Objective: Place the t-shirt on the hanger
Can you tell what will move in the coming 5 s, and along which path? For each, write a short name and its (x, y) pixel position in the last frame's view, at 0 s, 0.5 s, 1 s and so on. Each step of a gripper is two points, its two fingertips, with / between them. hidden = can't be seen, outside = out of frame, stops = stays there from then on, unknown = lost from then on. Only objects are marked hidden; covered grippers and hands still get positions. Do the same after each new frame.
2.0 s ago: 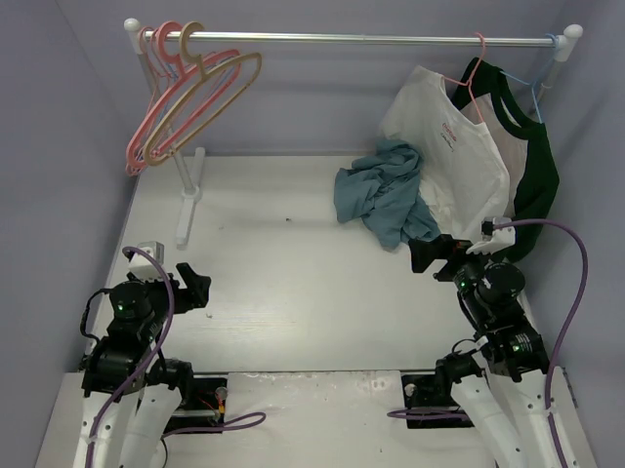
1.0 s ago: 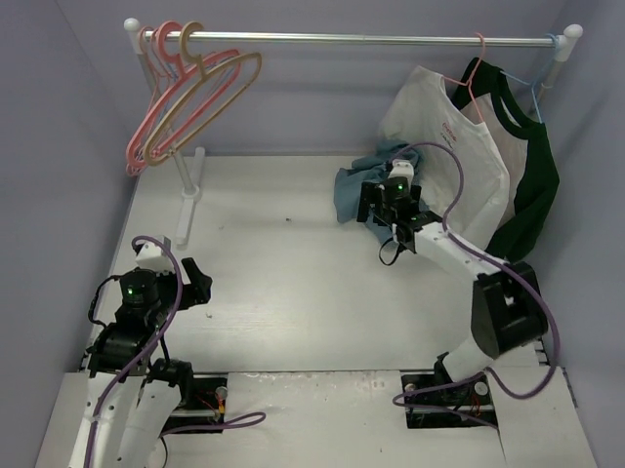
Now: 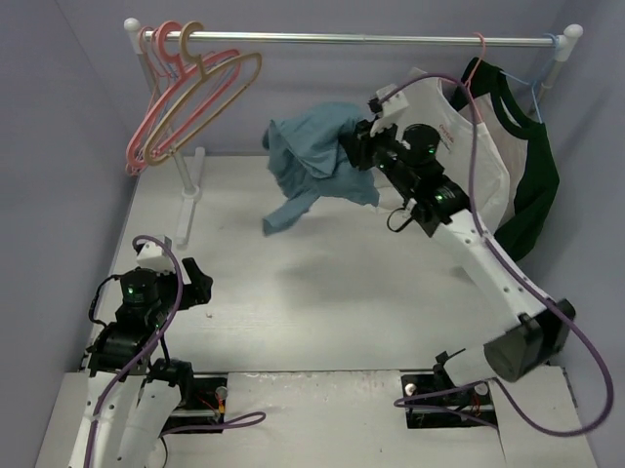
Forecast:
blue t-shirt: (314, 162) (293, 233) (279, 277) (279, 277) (279, 277) (276, 276) (270, 238) (271, 183) (295, 254) (291, 261) (287, 265)
robot's left gripper: (184, 283)/(210, 278) (191, 284)/(217, 280) (188, 285)/(214, 280) (198, 296)/(214, 288) (206, 304)/(219, 295) (220, 292)/(221, 292) (206, 195)/(206, 195) (205, 108)/(205, 108) (243, 246)/(243, 246) (234, 271)/(252, 270) (221, 256)/(241, 254)
robot's right gripper: (340, 137)/(346, 135) (350, 226)/(375, 219) (293, 255)/(311, 238) (295, 304)/(303, 291) (289, 307)/(298, 293) (291, 306)/(293, 302) (290, 211)/(290, 210) (339, 109)/(340, 109) (337, 253)/(337, 253) (337, 279)/(345, 274) (333, 277)/(345, 270)

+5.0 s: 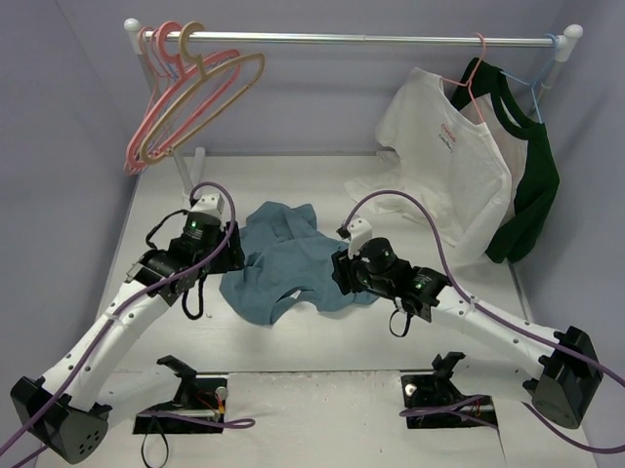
beige plastic hanger: (200, 96) (200, 96) (200, 96) (200, 96) (201, 96) (203, 97) (202, 97) (206, 113) (213, 138) (220, 163) (228, 188)
robot's left gripper: (222, 257)/(242, 255) (195, 152)/(219, 153) (177, 115)/(200, 117) (168, 103)/(191, 104) (168, 108)/(190, 110) (181, 116)/(200, 118) (190, 114)/(200, 115) (195, 101)/(197, 101) (202, 104)/(204, 104) (203, 127)/(205, 127) (245, 234)/(246, 235)
robot's right gripper: (333, 276)/(345, 269) (328, 282)/(342, 273) (325, 286)/(339, 275) (324, 288)/(339, 276) (324, 293)/(339, 281) (324, 293)/(339, 281) (324, 293)/(339, 281) (325, 293)/(339, 281) (325, 292)/(340, 280) (327, 288)/(342, 278) (326, 291)/(341, 285)

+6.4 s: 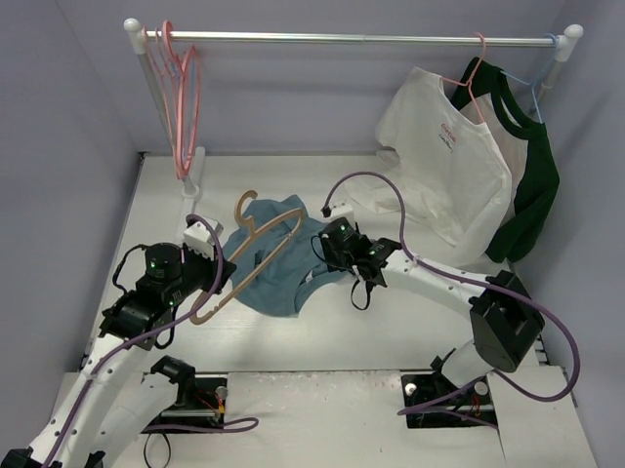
blue t-shirt: (286, 256) (288, 256) (290, 255) (292, 254) (294, 252) (298, 250) (306, 244) (307, 238) (310, 231) stops
beige plastic hanger: (248, 256) (251, 257) (257, 262) (265, 270) (273, 275) (280, 269) (295, 254) (308, 243) (318, 222) (320, 219) (324, 209)
robot's left gripper: (233, 264)/(235, 264) (235, 265)/(236, 265) (240, 270)/(241, 271) (248, 279)/(249, 280) (255, 282)/(256, 283) (266, 280)/(267, 281) (279, 270)/(280, 271) (295, 264)/(296, 265) (304, 242)/(305, 243) (303, 240)/(305, 241) (307, 235)/(308, 236)
robot's right gripper: (331, 259)/(343, 255) (335, 272)/(346, 269) (349, 263)/(349, 263) (352, 242)/(352, 242) (344, 239)/(344, 239) (340, 236)/(341, 236) (339, 215)/(339, 215) (341, 198)/(341, 198) (344, 174)/(345, 174) (351, 172)/(351, 172) (339, 174)/(339, 174)

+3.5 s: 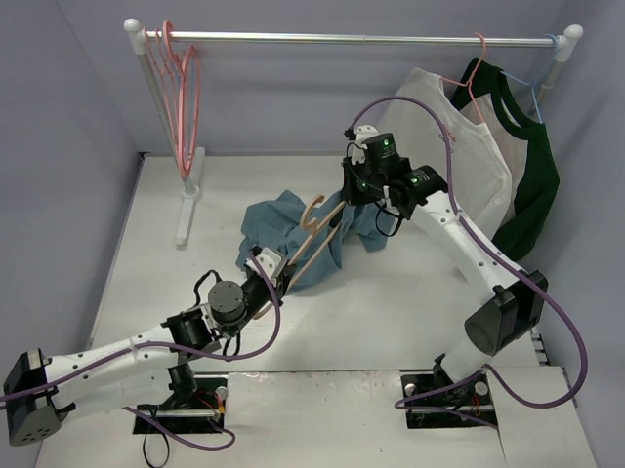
blue t-shirt: (307, 238) (311, 230) (311, 230) (309, 231) (309, 230) (311, 226) (313, 223) (316, 230) (318, 234) (323, 236) (327, 238)
beige plastic hanger: (309, 242) (318, 221) (320, 219) (324, 208) (323, 206) (317, 206) (308, 212) (312, 222) (319, 232) (325, 235) (328, 227)
robot's left gripper: (295, 262)/(296, 263) (303, 241)/(305, 242) (303, 240)/(305, 241) (308, 234)/(310, 235) (318, 218)/(320, 219) (302, 222)/(303, 222) (290, 224)/(291, 225) (296, 236)/(297, 236) (303, 240)/(303, 241) (309, 241)/(310, 242) (286, 219)/(300, 230)
robot's right gripper: (341, 197)/(341, 197) (345, 173)/(346, 173) (351, 172)/(351, 172) (339, 175)/(339, 175) (334, 176)/(334, 176) (329, 185)/(345, 182) (337, 187)/(358, 172) (348, 182)/(358, 152) (344, 211)/(348, 183) (342, 218)/(342, 207) (346, 225)/(346, 222)

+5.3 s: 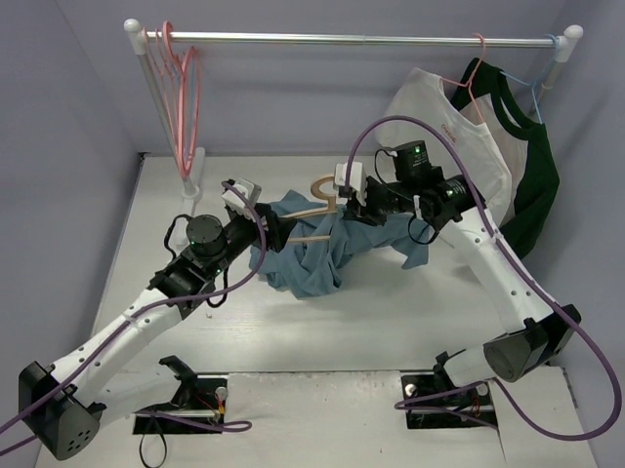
blue t-shirt: (329, 240) (330, 237) (332, 233) (336, 234) (336, 235) (336, 237) (336, 237) (334, 239) (329, 240) (323, 237) (317, 236)
beige plastic hanger: (329, 221) (335, 189) (340, 182) (343, 187) (343, 189) (343, 191) (344, 192) (344, 197) (342, 206) (334, 212) (327, 216)
robot's left gripper: (271, 206)/(292, 216) (240, 181)/(258, 180) (311, 247)/(328, 246) (325, 247)/(341, 244) (329, 249)/(345, 246) (334, 250)/(350, 247) (344, 251)/(347, 250) (303, 234)/(303, 234) (260, 193)/(260, 193) (245, 169)/(245, 169) (245, 170)/(245, 170)
robot's right gripper: (343, 216)/(343, 213) (349, 190)/(350, 188) (353, 188)/(354, 187) (354, 192)/(356, 191) (354, 194)/(356, 192) (354, 196)/(356, 194) (354, 196)/(356, 194) (359, 201)/(360, 199) (357, 211)/(358, 209) (353, 219)/(354, 217) (345, 224)/(346, 222)

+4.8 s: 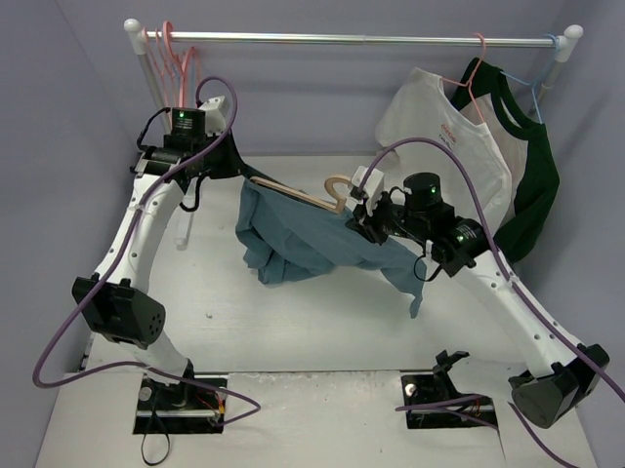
beige plastic hanger: (330, 216) (321, 216) (318, 228) (319, 230) (319, 229) (320, 229) (321, 231) (319, 238) stops
robot's left gripper: (246, 169)/(246, 169) (246, 170)/(246, 170) (274, 190)/(274, 190) (273, 207)/(273, 207) (271, 197)/(271, 197) (299, 201)/(299, 201) (272, 173)/(291, 176) (236, 190)/(250, 202) (254, 220)/(262, 233) (259, 233)/(266, 244) (273, 243)/(276, 248)
robot's right gripper: (346, 224)/(347, 222) (338, 225)/(339, 223) (335, 233)/(335, 231) (337, 235)/(337, 233) (336, 234)/(337, 232) (333, 233)/(334, 231) (336, 234)/(337, 232) (331, 241)/(332, 239) stops

